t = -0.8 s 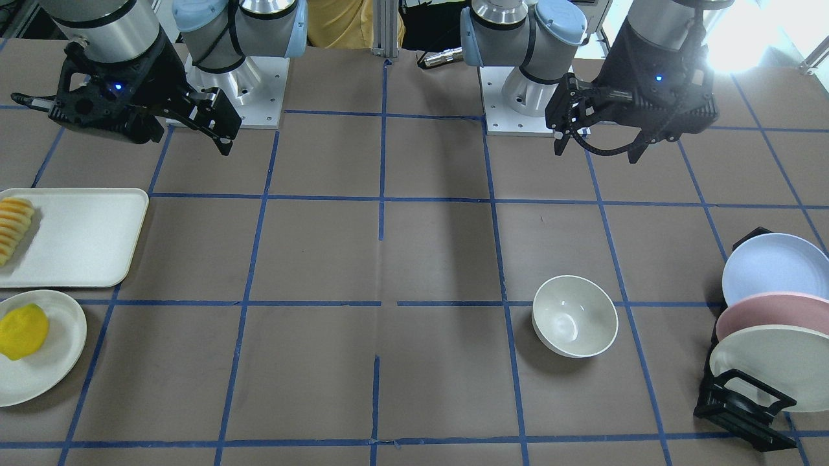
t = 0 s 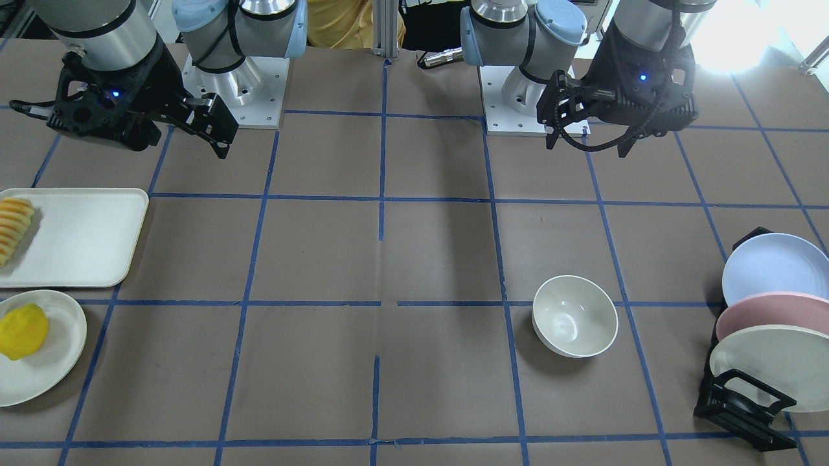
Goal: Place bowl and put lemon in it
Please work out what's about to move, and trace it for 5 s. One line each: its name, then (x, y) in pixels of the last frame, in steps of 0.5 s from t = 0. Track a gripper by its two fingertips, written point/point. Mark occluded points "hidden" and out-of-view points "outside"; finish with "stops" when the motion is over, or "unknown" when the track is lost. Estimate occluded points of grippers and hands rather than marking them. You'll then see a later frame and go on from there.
white bowl: (575, 316) (575, 316) (575, 316) (575, 316) (573, 315) (568, 313) (541, 305) (507, 297) (463, 293) (416, 291) (386, 290)
yellow lemon: (22, 331) (22, 331) (22, 331) (22, 331) (21, 331) (20, 331) (18, 326) (16, 318) (70, 308) (135, 296) (204, 289)
robot's left gripper: (616, 155)/(551, 148) (641, 205)/(583, 199) (643, 290)/(593, 285) (624, 313)/(581, 308) (606, 317)/(592, 316) (601, 320)/(601, 320) (591, 308)/(591, 308) (557, 301)/(557, 301) (454, 287)/(454, 287) (423, 289)/(423, 289) (441, 301)/(431, 300)
robot's right gripper: (222, 153)/(160, 141) (149, 189)/(88, 171) (86, 265)/(29, 254) (61, 312)/(2, 313) (38, 329)/outside (46, 335)/outside (49, 334)/outside (39, 326)/(2, 330) (68, 311)/(30, 312) (137, 303)/(101, 300) (228, 299)/(192, 291)

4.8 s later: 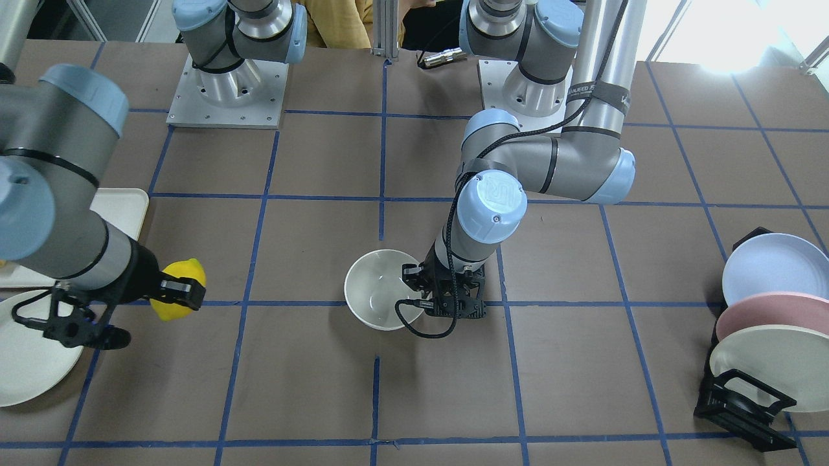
yellow lemon: (177, 289) (255, 291) (333, 293) (392, 295) stops
robot's left gripper: (429, 294)/(427, 294) (498, 302)/(456, 302) (585, 240)/(530, 236) (586, 187)/(526, 181) (596, 181)/(532, 175) (598, 177)/(533, 171) (608, 177)/(543, 171) (615, 170)/(551, 167) (621, 166)/(556, 165) (622, 159)/(556, 157) (612, 151)/(548, 153)
robot's right gripper: (195, 302)/(159, 295) (284, 292)/(248, 286) (366, 304)/(332, 300) (411, 298)/(379, 297) (404, 291)/(374, 290) (407, 296)/(373, 296) (407, 295)/(358, 294) (343, 264)/(287, 260) (254, 204)/(192, 198) (234, 171)/(170, 168) (227, 168)/(164, 164)

